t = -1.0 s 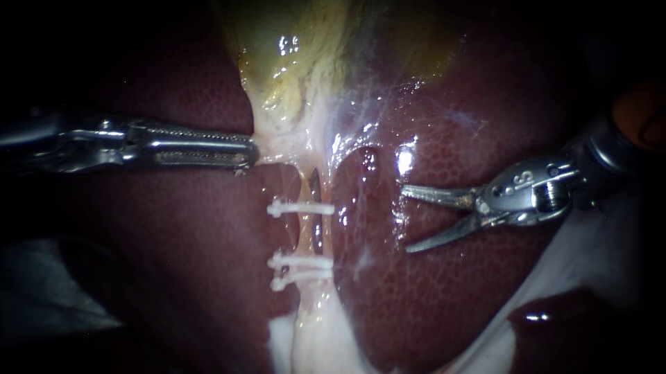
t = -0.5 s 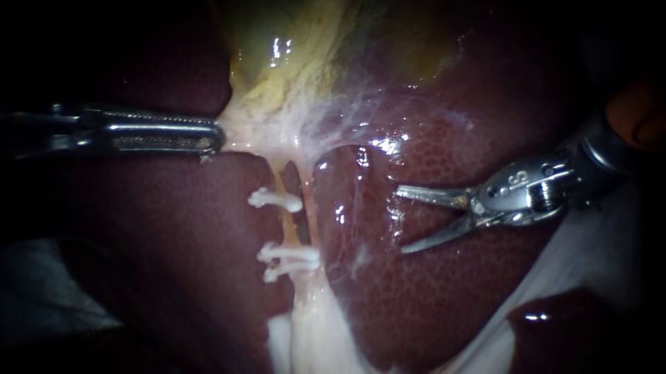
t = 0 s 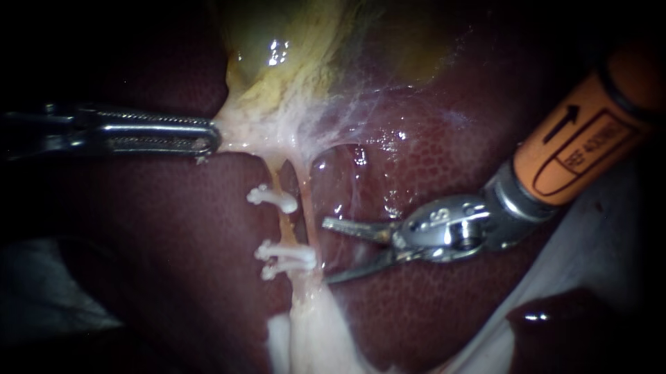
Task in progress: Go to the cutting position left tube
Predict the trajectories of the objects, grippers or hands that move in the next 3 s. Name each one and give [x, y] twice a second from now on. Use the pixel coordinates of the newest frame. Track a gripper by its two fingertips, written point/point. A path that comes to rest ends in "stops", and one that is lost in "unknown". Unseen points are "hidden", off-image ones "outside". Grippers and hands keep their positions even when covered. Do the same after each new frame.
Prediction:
tube with white clips: [287, 224] [287, 224] [286, 224] [278, 224] [277, 226] [267, 229] [263, 232]
right gripper: [324, 222]/[326, 280] [295, 220]/[291, 274] [295, 210]/[290, 261] [275, 218]/[273, 270] [234, 223]/[235, 273] [209, 224]/[209, 269] [200, 222]/[198, 268]

